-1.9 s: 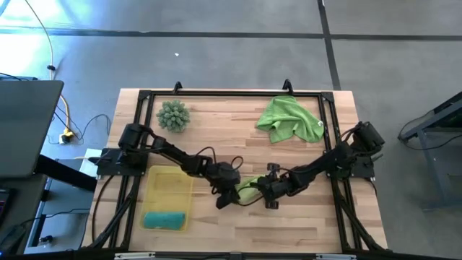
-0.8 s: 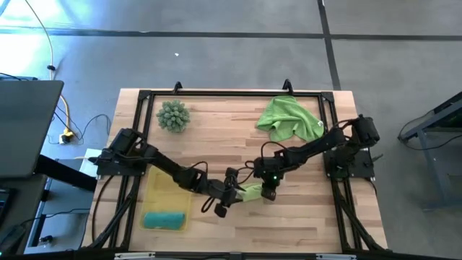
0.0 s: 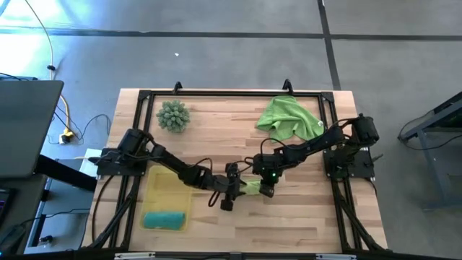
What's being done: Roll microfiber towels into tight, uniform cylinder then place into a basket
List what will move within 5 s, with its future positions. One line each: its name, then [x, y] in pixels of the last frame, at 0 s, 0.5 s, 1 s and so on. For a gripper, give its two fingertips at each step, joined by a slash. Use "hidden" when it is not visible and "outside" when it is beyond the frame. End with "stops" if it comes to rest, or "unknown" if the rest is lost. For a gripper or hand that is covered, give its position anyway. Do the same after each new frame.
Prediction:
light green towel: [251, 187] [251, 186] [252, 185] [252, 185] [251, 184] [250, 182] [247, 179] [248, 178] [249, 177] stops
robot's left gripper: [247, 184]/[246, 193] [242, 189]/[242, 189] [239, 187]/[240, 187] [240, 187]/[240, 187] [240, 188]/[240, 188] [238, 190]/[238, 191] [234, 173]/[234, 178] [245, 175]/[245, 181] [247, 177]/[247, 187] [246, 173]/[246, 182] [245, 178]/[245, 179]
robot's right gripper: [262, 189]/[262, 189] [262, 191]/[263, 189] [263, 192]/[261, 186] [256, 195]/[252, 187] [253, 192]/[250, 183] [253, 189]/[251, 180] [252, 185]/[252, 180] [251, 183]/[251, 179] [251, 181]/[251, 178] [251, 182]/[251, 178] [264, 180]/[264, 175]

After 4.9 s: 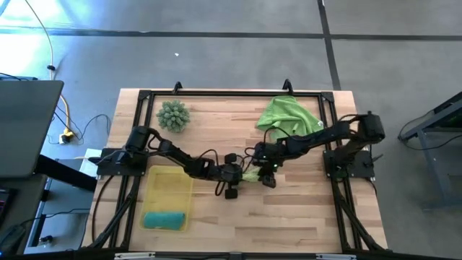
light green towel: [249, 175] [250, 175] [219, 183] [189, 192] [171, 197] [172, 200] stops
robot's left gripper: [245, 178]/[245, 179] [246, 177]/[246, 177] [222, 178]/[222, 179] [177, 190]/[177, 191] [169, 197]/[169, 198] [170, 203]/[170, 204] [169, 201]/[168, 203] [165, 204]/[165, 208] [168, 200]/[169, 207] [166, 201]/[168, 208] [167, 197]/[168, 208]
robot's right gripper: [259, 181]/[259, 176] [275, 171]/[274, 165] [271, 162]/[271, 156] [273, 162]/[274, 156] stops

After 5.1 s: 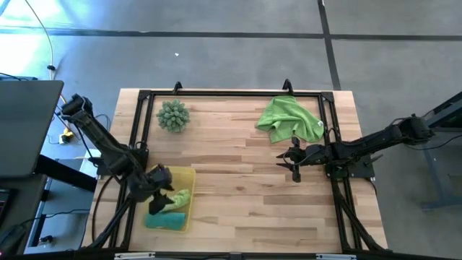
green towel: [289, 120] [289, 120] [289, 120] [289, 120] [289, 120] [289, 120] [289, 120] [289, 120] [289, 120] [284, 122] [275, 152]
robot's left gripper: [174, 191]/[175, 202] [207, 150]/[212, 161] [230, 145]/[234, 155] [244, 141]/[248, 153] [247, 139]/[251, 152] [247, 139]/[251, 151] [247, 139]/[251, 151] [247, 139]/[251, 151] [248, 138]/[252, 151] [248, 143]/[252, 155] [248, 143]/[251, 156]
robot's right gripper: [275, 164]/[276, 158] [276, 164]/[276, 158] [276, 164]/[276, 158] [276, 164]/[276, 158] [276, 164]/[276, 158] [272, 159]/[272, 153] [273, 146]/[275, 141] [278, 138]/[282, 134] [275, 130]/[278, 127] [266, 135]/[269, 132] [271, 187]/[269, 183]

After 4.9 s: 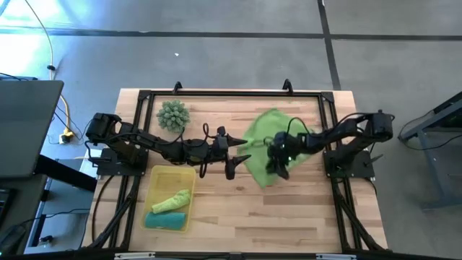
green towel: [274, 145] [276, 171] stops
robot's left gripper: [248, 143]/[252, 155] [241, 148]/[244, 160] [248, 157]/[250, 169] [259, 160]/[260, 172] [249, 166]/[250, 177] [229, 167]/[229, 178] [254, 176]/[253, 188] [247, 174]/[246, 185] [229, 168]/[228, 180] [238, 165]/[238, 177] [234, 175]/[231, 186]
robot's right gripper: [266, 174]/[265, 170] [282, 203]/[280, 200] [268, 186]/[269, 181] [272, 183]/[273, 178] [272, 181]/[273, 176] [272, 181]/[274, 176] [272, 179]/[273, 174] [272, 179]/[273, 174] [272, 179]/[273, 174] [270, 184]/[270, 178] [276, 206]/[276, 201]

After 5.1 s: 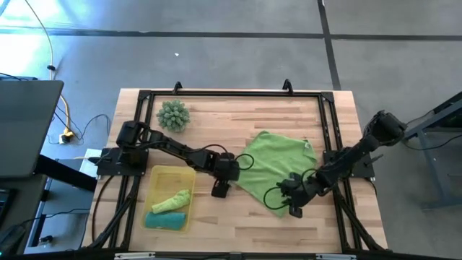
green towel: [274, 170] [262, 165] [261, 166] [261, 166] [261, 166] [261, 166] [261, 166] [261, 166] [262, 150] [263, 134] [260, 106]
robot's left gripper: [232, 176]/[229, 188] [228, 196]/[226, 206] [232, 190]/[229, 200] [226, 191]/[224, 201] [227, 192]/[226, 197] [227, 193]/[227, 195] [227, 194]/[227, 194] [233, 191]/[233, 191] [233, 151]/[233, 151] [234, 127]/[234, 127] [219, 78]/[219, 78]
robot's right gripper: [281, 203]/[281, 197] [284, 176]/[285, 170] [282, 195]/[281, 189] [285, 204]/[285, 198] [288, 207]/[286, 198] [287, 204]/[285, 196] [285, 198]/[285, 198] [284, 195]/[284, 195] [295, 142]/[295, 142] [297, 117]/[297, 117] [306, 77]/[306, 77]

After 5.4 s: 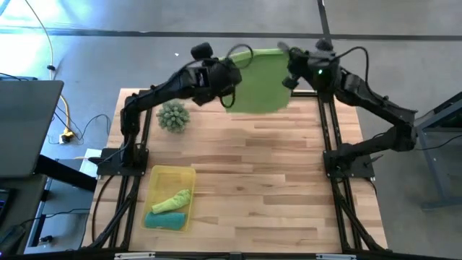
green towel: [256, 80] [256, 99] [249, 135] [245, 154] [245, 157] [241, 165] [241, 161] [241, 157] [241, 154] stops
robot's left gripper: [217, 58]/[217, 58] [232, 102]/[232, 102] [236, 159]/[236, 159] [232, 188]/[232, 188] [224, 194]/[224, 194] [229, 202]/[229, 202] [223, 175]/[223, 175] [215, 160]/[215, 161] [209, 147]/[209, 147] [209, 140]/[209, 140] [210, 137]/[211, 137]
robot's right gripper: [296, 52]/[296, 52] [288, 95]/[288, 95] [287, 147]/[287, 147] [286, 176]/[286, 176] [282, 181]/[282, 181] [278, 186]/[278, 186] [270, 160]/[270, 160] [264, 145]/[264, 145] [260, 133]/[260, 133] stops

